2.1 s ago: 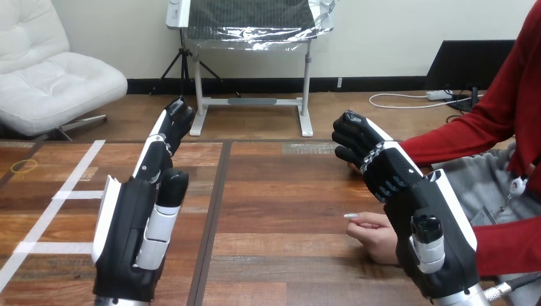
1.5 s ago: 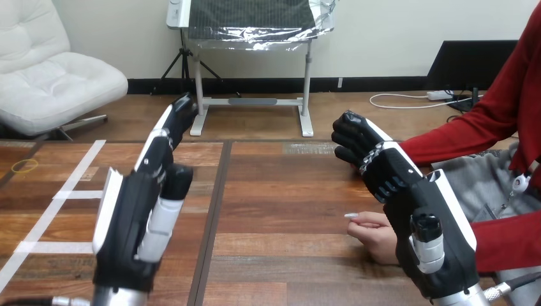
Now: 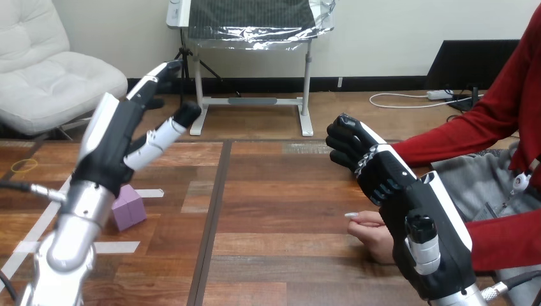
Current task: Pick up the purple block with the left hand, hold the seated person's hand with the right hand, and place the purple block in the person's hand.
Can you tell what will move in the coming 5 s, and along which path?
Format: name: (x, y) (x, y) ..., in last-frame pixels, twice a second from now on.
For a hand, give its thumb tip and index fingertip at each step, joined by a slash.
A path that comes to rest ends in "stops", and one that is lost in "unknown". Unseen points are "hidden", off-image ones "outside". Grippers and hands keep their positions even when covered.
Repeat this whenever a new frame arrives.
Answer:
left robot hand: (196, 107)/(179, 63) (192, 112)/(168, 74) (187, 125)/(159, 91) (182, 141)/(152, 109) (176, 158)/(144, 128) (168, 183)/(136, 151) (160, 207)/(129, 174) (155, 219)/(126, 184) (150, 224)/(126, 185) (143, 225)/(125, 186) (134, 223)/(123, 188)
right robot hand: (418, 216)/(341, 117) (418, 216)/(341, 117) (418, 216)/(340, 118) (418, 215)/(339, 119) (418, 215)/(338, 119) (419, 215)/(335, 120) (419, 216)/(333, 121) (419, 217)/(331, 122) (420, 217)/(330, 123) (423, 218)/(331, 121) (428, 219)/(332, 117)

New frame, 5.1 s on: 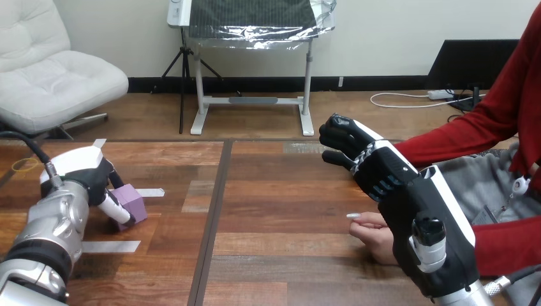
left robot hand: (132, 222)/(123, 188) (135, 219)/(124, 188) (139, 216)/(127, 188) (141, 216)/(128, 189) (142, 216)/(130, 189) (142, 216)/(129, 189) (141, 217)/(125, 189) (142, 219)/(119, 190) (142, 221)/(114, 190) (144, 221)/(115, 190) (147, 221)/(116, 190)

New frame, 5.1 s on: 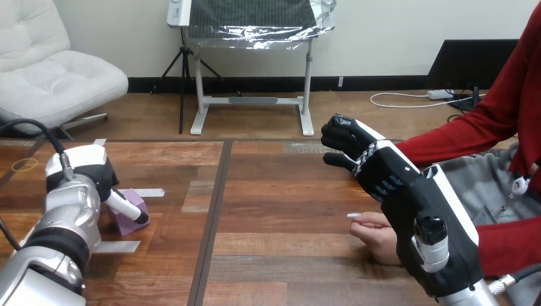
left robot hand: (147, 221)/(116, 190) (156, 222)/(124, 191) (162, 223)/(130, 192) (163, 226)/(133, 193) (162, 230)/(136, 194) (161, 233)/(138, 195) (152, 238)/(137, 196) (148, 240)/(136, 196) stops

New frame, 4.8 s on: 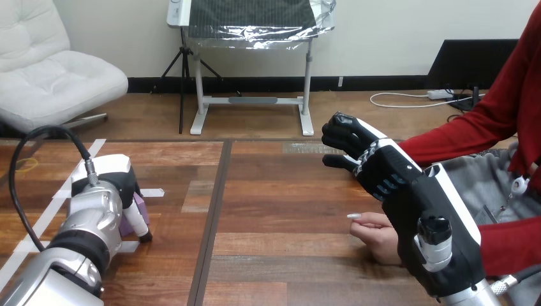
purple block: (128, 212) (128, 212) (130, 212) (131, 211) (131, 210) (132, 208) (132, 206) (138, 198) (154, 188) (170, 186) (179, 190)
left robot hand: (147, 241)/(135, 196) (146, 239)/(132, 195) (146, 232)/(130, 192) (149, 225)/(132, 190) (150, 222)/(131, 188) (151, 220)/(131, 186) (152, 218)/(130, 183) (158, 211)/(135, 175) (173, 203)/(153, 166) (189, 202)/(172, 164) (198, 205)/(182, 168)
right robot hand: (434, 218)/(336, 114) (434, 218)/(336, 114) (434, 218)/(335, 115) (434, 218)/(335, 116) (427, 217)/(334, 118) (409, 214)/(331, 123) (390, 210)/(327, 129) (371, 205)/(336, 131) (364, 211)/(350, 134) (370, 226)/(363, 145) (381, 240)/(375, 161)

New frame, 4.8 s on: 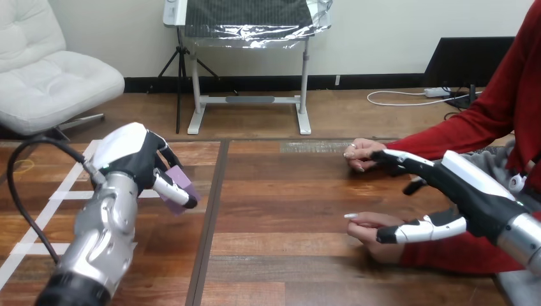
purple block: (178, 189) (182, 192) (185, 177) (188, 162) (188, 148) (186, 146) (186, 145) (186, 143) (185, 140) (189, 139) (189, 139)
left robot hand: (196, 205)/(180, 167) (200, 206)/(184, 169) (205, 192)/(186, 153) (208, 178)/(187, 137) (208, 165)/(188, 122) (206, 161)/(185, 119) (206, 160)/(184, 118) (206, 158)/(184, 115) (206, 156)/(183, 112) (211, 153)/(188, 110) (211, 153)/(188, 110)
right robot hand: (377, 236)/(371, 156) (387, 246)/(380, 170) (392, 252)/(382, 182) (402, 255)/(388, 189) (417, 257)/(400, 194) (433, 271)/(413, 210) (439, 273)/(418, 216) (437, 271)/(419, 216) (436, 269)/(421, 216) (430, 269)/(421, 214) (428, 267)/(420, 210)
human hand on the left: (345, 216)/(347, 230) (344, 218)/(347, 232) (342, 219)/(346, 232) (341, 220)/(345, 232) (341, 220)/(345, 232) (340, 221)/(344, 232) (339, 220)/(343, 232) (340, 220)/(344, 232) (341, 220)/(346, 232) (337, 221)/(342, 233) (334, 221)/(340, 232)

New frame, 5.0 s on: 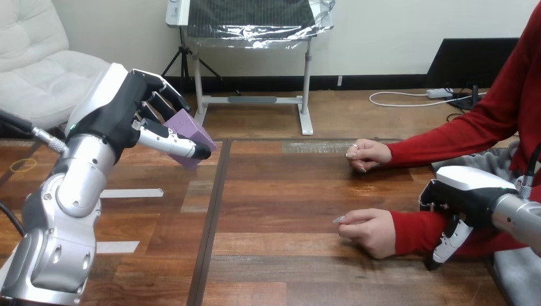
purple block: (189, 139) (190, 137) (191, 135) (195, 147) (200, 161) (212, 165) (229, 161) (247, 154) (265, 148) (275, 144) (276, 142)
left robot hand: (211, 153)/(188, 110) (211, 151)/(189, 108) (212, 149)/(189, 107) (215, 159)/(191, 120) (221, 169)/(197, 133) (232, 173)/(209, 138) (247, 169)/(225, 135) (266, 162)/(243, 128) (284, 156)/(261, 121) (294, 153)/(272, 119) (296, 151)/(274, 117)
right robot hand: (428, 267)/(420, 210) (424, 265)/(418, 207) (420, 264)/(416, 205) (412, 254)/(412, 195) (401, 241)/(404, 183) (388, 228)/(393, 171) (377, 220)/(386, 163) (366, 213)/(377, 157) (354, 206)/(368, 150) (346, 203)/(360, 147) (341, 201)/(356, 146)
human hand on the left: (334, 221)/(340, 232) (332, 222)/(337, 232) (330, 222)/(335, 232) (322, 206)/(325, 224) (311, 182)/(309, 208) (301, 165)/(289, 198) (295, 150)/(274, 194) (291, 135)/(263, 190) (285, 124)/(256, 183) (278, 124)/(263, 171) (278, 121)/(266, 167)

